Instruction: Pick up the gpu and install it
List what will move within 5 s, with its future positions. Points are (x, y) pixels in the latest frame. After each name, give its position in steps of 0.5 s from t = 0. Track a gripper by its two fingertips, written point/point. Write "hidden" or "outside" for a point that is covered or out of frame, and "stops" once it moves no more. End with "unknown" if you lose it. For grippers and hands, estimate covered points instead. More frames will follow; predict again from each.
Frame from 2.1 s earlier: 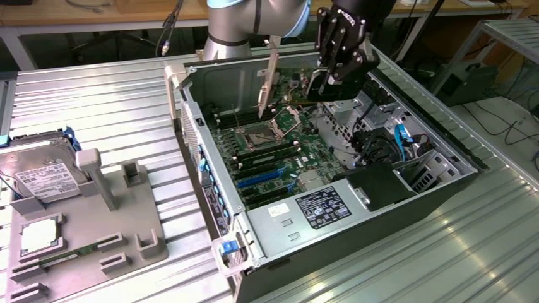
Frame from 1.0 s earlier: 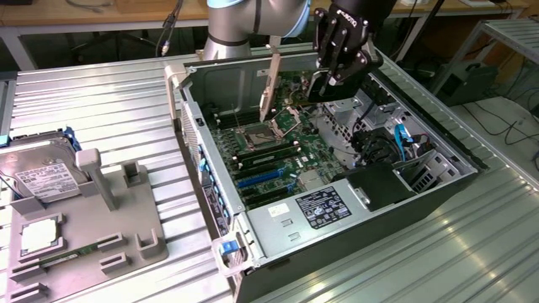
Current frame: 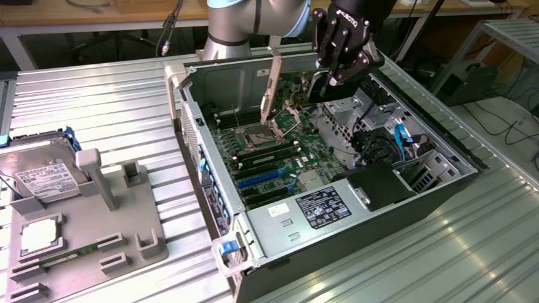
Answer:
green graphics card: (313, 86) (313, 87) (314, 88) (316, 89) (315, 91) (314, 93) (311, 93) (308, 93) (306, 94) (303, 95) (301, 97)
gripper: (319, 84)/(326, 92) (319, 85)/(325, 93) (319, 87)/(325, 95) (322, 87)/(328, 95) (323, 88)/(329, 96) (322, 90)/(328, 98) (319, 92)/(325, 100) (316, 91)/(321, 99) (314, 91)/(319, 99) (311, 93)/(316, 100) (309, 94)/(314, 101)

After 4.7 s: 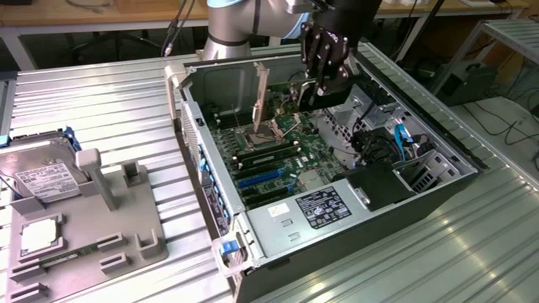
green graphics card: (302, 96) (300, 97) (298, 99) (297, 100) (295, 101) (294, 102) (293, 103) (293, 103) (292, 103) stops
gripper: (310, 93)/(315, 101) (308, 94)/(313, 102) (306, 95)/(312, 103) (305, 96)/(310, 104) (303, 98)/(308, 106) (302, 100)/(307, 107) (301, 100)/(306, 108) stops

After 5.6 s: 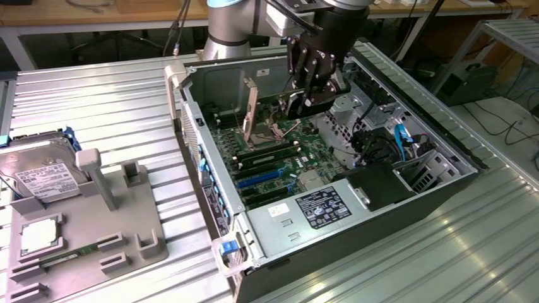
green graphics card: (290, 107) (289, 108) (289, 109) (288, 110) (288, 111) (288, 112) (287, 113) (287, 115) (286, 117) (286, 119) (285, 122)
gripper: (297, 102)/(303, 110) (297, 103)/(302, 111) (296, 104)/(302, 112) (296, 105)/(301, 113) (296, 106)/(301, 113) (296, 106)/(301, 114) (295, 107)/(301, 115) (295, 108)/(300, 116) (295, 109)/(300, 117) (294, 110)/(300, 118) (293, 116)/(298, 123)

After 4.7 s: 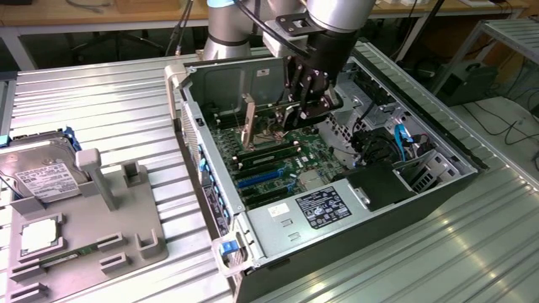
green graphics card: (286, 120) (284, 124) (283, 127) (282, 131) (280, 134) (279, 137) (277, 139) (274, 141) (271, 143) (270, 145) (269, 147)
gripper: (293, 113)/(299, 120) (292, 117)/(297, 125) (291, 121)/(296, 128) (290, 124)/(295, 132) (289, 128)/(294, 135) (288, 130)/(292, 138) (287, 132)/(292, 139) (282, 134)/(287, 142) (279, 136)/(283, 144) (277, 138)/(281, 145) (277, 140)/(282, 148)

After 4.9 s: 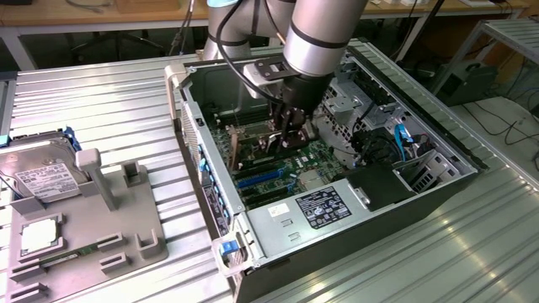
green graphics card: (269, 146) (267, 150) (266, 152) (264, 156) (260, 161) (255, 167) stops
gripper: (277, 140)/(281, 147) (276, 144)/(280, 151) (274, 146)/(279, 153) (275, 148)/(279, 156) (272, 154)/(276, 162) (264, 160)/(268, 168) (266, 161)/(270, 169) (264, 161)/(268, 169) (264, 162)/(268, 170) stops

